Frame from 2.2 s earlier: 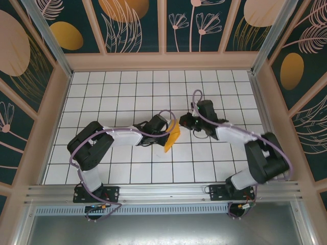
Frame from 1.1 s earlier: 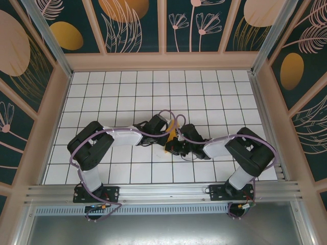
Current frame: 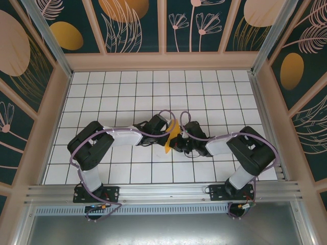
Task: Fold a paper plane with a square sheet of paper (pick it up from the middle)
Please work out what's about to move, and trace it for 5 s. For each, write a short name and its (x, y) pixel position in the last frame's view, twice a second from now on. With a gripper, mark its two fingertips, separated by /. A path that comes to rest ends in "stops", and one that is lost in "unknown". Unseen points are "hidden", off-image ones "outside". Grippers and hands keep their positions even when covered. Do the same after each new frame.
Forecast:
robot's right gripper: (169, 145)/(169, 145) (171, 143)/(171, 143) (173, 140)/(173, 140) (174, 132)/(174, 132) (176, 135)/(176, 135) (178, 131)/(178, 131) (180, 131)/(180, 131) (180, 132)/(180, 132) (174, 128)/(174, 128) (174, 132)/(174, 132) (173, 132)/(173, 132)

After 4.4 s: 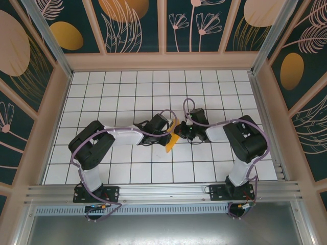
robot's left gripper: (165, 137)/(168, 138) (171, 133)/(171, 133) (171, 146)/(171, 146) (167, 149)/(167, 149) (164, 153)/(164, 153) (157, 146)/(159, 146) (167, 140)/(168, 140) (166, 141)/(167, 141) (165, 143)/(166, 143) (164, 142)/(166, 142) (157, 135)/(160, 135)
robot's right gripper: (174, 132)/(174, 132) (173, 132)/(173, 132) (173, 132)/(173, 132) (173, 132)/(173, 132) (173, 132)/(173, 132) (174, 133)/(174, 133) (177, 130)/(179, 132) (181, 138)/(185, 141) (177, 139)/(180, 142) (173, 139)/(176, 141) (171, 140)/(171, 140)

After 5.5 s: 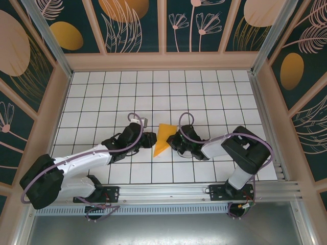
robot's left gripper: (151, 136)/(155, 136) (156, 140)/(159, 139) (161, 139)/(163, 139) (160, 143)/(161, 142) (159, 141)/(163, 141) (160, 144)/(167, 145) (156, 146)/(163, 148) (157, 145)/(161, 146) (158, 145)/(160, 145) (159, 146)/(159, 146) (156, 147)/(156, 148)
robot's right gripper: (168, 140)/(168, 140) (168, 140)/(169, 140) (168, 140)/(169, 141) (168, 136)/(170, 138) (169, 137)/(169, 137) (168, 136)/(168, 136) (167, 135)/(167, 135) (166, 134)/(167, 134) (166, 134)/(167, 134) (169, 130)/(172, 132) (179, 126)/(183, 129)

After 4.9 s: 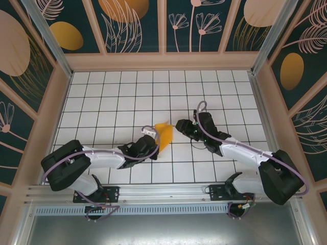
robot's left gripper: (157, 147)/(158, 147) (156, 148)/(156, 148) (157, 151)/(157, 152) (156, 152)/(157, 152) (155, 151)/(155, 151) (155, 151)/(155, 151) (154, 151)/(154, 151) (154, 151)/(154, 151) (152, 150)/(152, 150) (153, 152)/(153, 152) (154, 152)/(154, 152)
robot's right gripper: (177, 124)/(181, 127) (178, 129)/(182, 131) (168, 134)/(171, 135) (160, 138)/(161, 139) (157, 138)/(158, 138) (156, 138)/(157, 139) (161, 140)/(161, 140) (162, 140)/(162, 140) (163, 140)/(163, 141) (164, 139)/(164, 139) (158, 139)/(158, 139)

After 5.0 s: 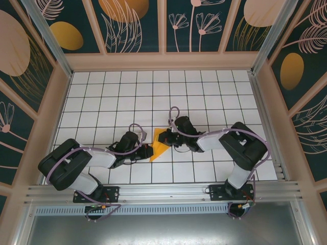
robot's left gripper: (154, 152)/(154, 152) (154, 152)/(155, 152) (153, 152)/(154, 152) (151, 150)/(154, 150) (146, 148)/(150, 147) (150, 148)/(153, 147) (154, 148)/(154, 148) (151, 153)/(151, 153) stops

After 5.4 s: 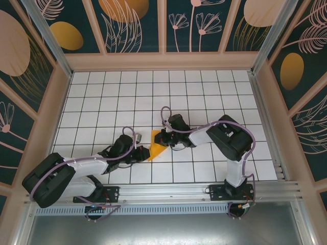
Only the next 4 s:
robot's left gripper: (151, 154)/(151, 154) (151, 157)/(151, 157) (151, 157)/(151, 157) (151, 160)/(151, 160) (151, 161)/(151, 161) (146, 154)/(148, 153) (156, 148)/(157, 148) (154, 157)/(155, 156) (154, 160)/(155, 160)

